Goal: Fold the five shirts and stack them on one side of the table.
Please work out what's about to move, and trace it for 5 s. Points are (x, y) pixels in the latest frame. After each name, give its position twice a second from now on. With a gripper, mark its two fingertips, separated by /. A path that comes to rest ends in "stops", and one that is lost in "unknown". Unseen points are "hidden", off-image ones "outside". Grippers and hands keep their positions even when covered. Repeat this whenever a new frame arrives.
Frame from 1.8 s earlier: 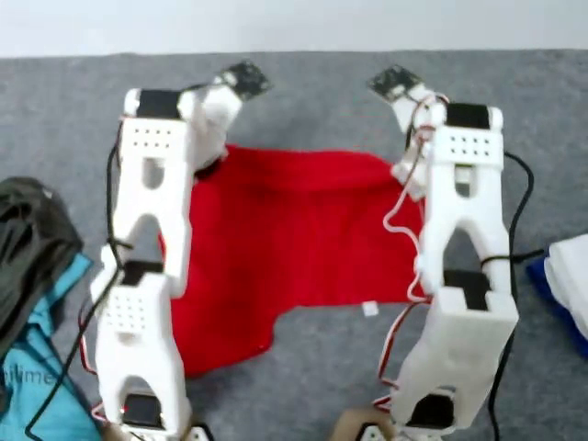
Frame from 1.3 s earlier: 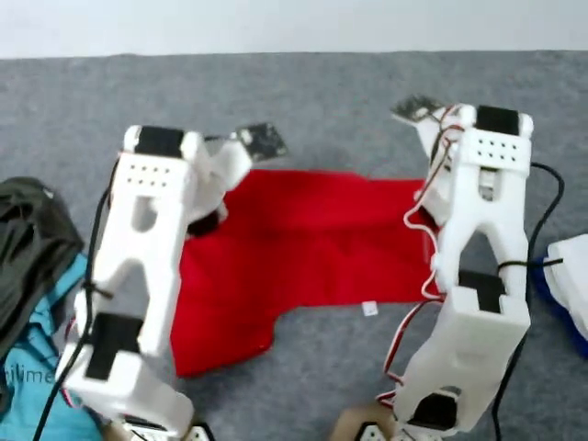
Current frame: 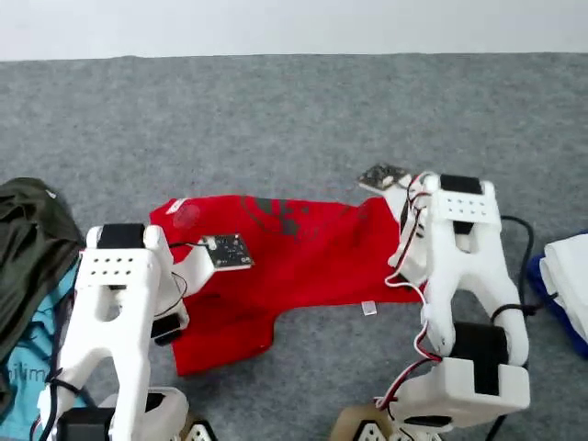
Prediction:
red T-shirt: (284, 266) (284, 267) (282, 268) (282, 268) (282, 270) (282, 270) (282, 270) (281, 269) (280, 268) (275, 264) (241, 264)
left gripper: (170, 334)/(175, 338) (172, 341)/(175, 345) (175, 341)/(178, 364) (155, 291)/(168, 310) (148, 263)/(168, 274) (155, 246)/(179, 253) (167, 230)/(189, 238) (164, 228)/(180, 234) (161, 226)/(171, 230) (145, 209)/(153, 212) (86, 226)/(94, 226)
right gripper: (426, 284)/(432, 280) (434, 288)/(439, 284) (434, 288)/(439, 284) (432, 289)/(445, 281) (432, 256)/(451, 245) (408, 229)/(428, 219) (404, 217)/(423, 207) (410, 213)/(424, 206) (416, 208)/(424, 204) (424, 195)/(430, 192) (403, 211)/(417, 201)

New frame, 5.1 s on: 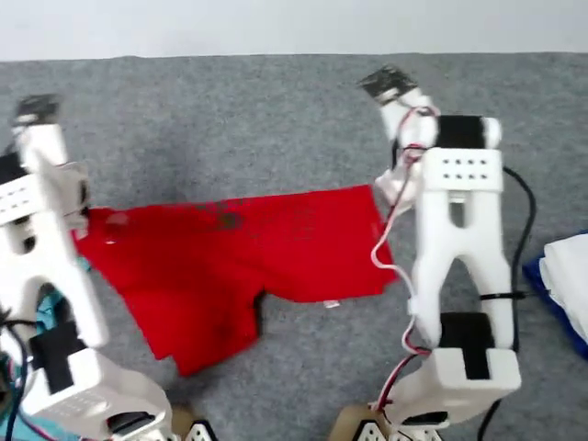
red T-shirt: (233, 265) (208, 271) (195, 271) (193, 270) (193, 270) (193, 270) (193, 270) (193, 270) (200, 268) (232, 255) (275, 246)
left gripper: (73, 232)/(80, 231) (46, 266)/(52, 264) (29, 270)/(35, 268) (32, 258)/(46, 253) (46, 247)/(67, 244) (54, 259)/(77, 259) (40, 267)/(62, 262) (33, 269)/(54, 262) stops
right gripper: (397, 215)/(413, 204) (341, 238)/(356, 224) (327, 247)/(342, 234) (336, 260)/(351, 248) (339, 271)/(354, 259) (325, 251)/(340, 239) (312, 219)/(326, 208) (307, 204)/(317, 197) (327, 201)/(332, 197) (373, 179)/(379, 175) (418, 171)/(424, 167)

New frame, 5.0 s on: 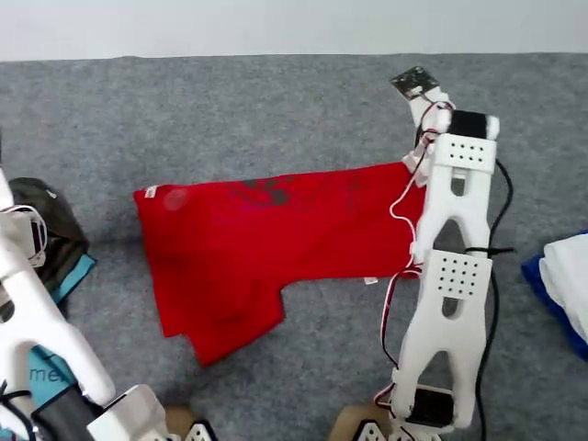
red T-shirt: (275, 246) (290, 244) stops
left gripper: (33, 269)/(54, 262) (33, 269)/(54, 262) (33, 269)/(54, 262) (34, 269)/(55, 262) (36, 268)/(58, 261) (39, 266)/(60, 261) (39, 266)/(60, 261) (39, 266)/(60, 261) (49, 255)/(70, 252) (122, 226)/(144, 229) (161, 210)/(184, 217)
right gripper: (418, 171)/(424, 167) (435, 181)/(446, 175) (413, 166)/(431, 157) (414, 227)/(433, 220) (413, 268)/(432, 262) (411, 275)/(427, 270) (426, 267)/(436, 264) (445, 260)/(455, 258) (436, 243)/(451, 239) (425, 236)/(442, 231) (420, 241)/(437, 237)

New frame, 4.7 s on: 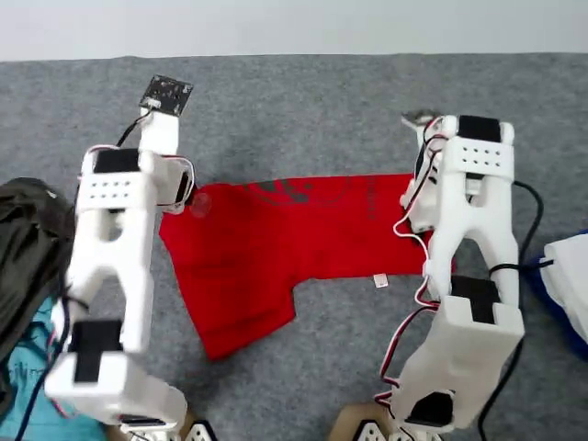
left gripper: (166, 212)/(189, 219) (158, 209)/(180, 215) (150, 206)/(170, 212) (114, 215)/(132, 217) (58, 232)/(74, 228) (25, 242)/(40, 234) (16, 247)/(31, 239) (4, 257)/(17, 247) (4, 257)/(17, 247) outside outside
right gripper: (420, 241)/(436, 236) (421, 241)/(437, 237) (421, 242)/(438, 238) (373, 260)/(388, 253) (291, 289)/(304, 279) (238, 317)/(249, 305) (230, 327)/(239, 318) (232, 332)/(239, 325) (239, 332)/(246, 324) (226, 336)/(233, 329) (236, 328)/(242, 321)

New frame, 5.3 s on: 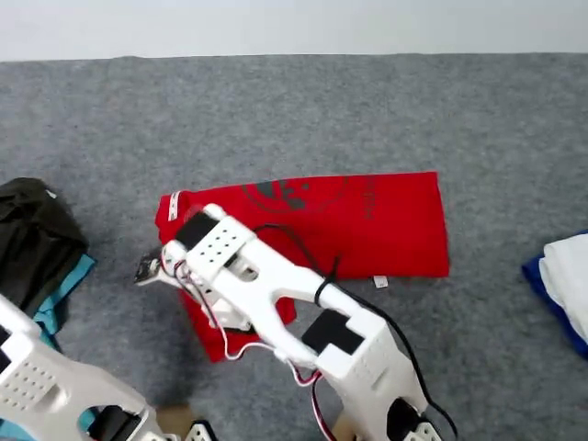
left gripper: outside outside outside outside outside (13, 265)/(25, 256) (27, 259)/(40, 251) outside outside outside outside
right gripper: (245, 331)/(252, 323) (236, 305)/(244, 297) (233, 269)/(241, 260) (247, 230)/(256, 221) (265, 218)/(274, 209) (273, 221)/(282, 212) (277, 248)/(286, 237) (272, 295)/(279, 281) (267, 343)/(271, 326) (275, 356)/(274, 337) (275, 352)/(273, 340)

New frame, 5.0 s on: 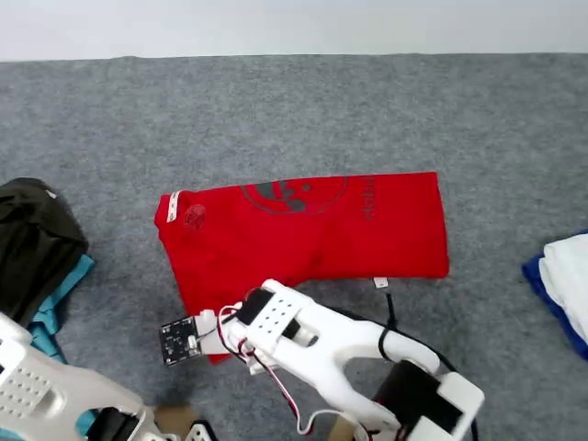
red T-shirt: (291, 247) (292, 246) (295, 243) (300, 236) (304, 229) stops
right gripper: (275, 352)/(273, 340) (273, 327)/(272, 318) (270, 297)/(270, 291) (266, 262)/(267, 255) (262, 226)/(263, 220) (286, 220)/(289, 204) (260, 233)/(264, 220) (268, 232)/(271, 218) (276, 231)/(279, 217) (326, 222)/(334, 213) (376, 213)/(390, 210)

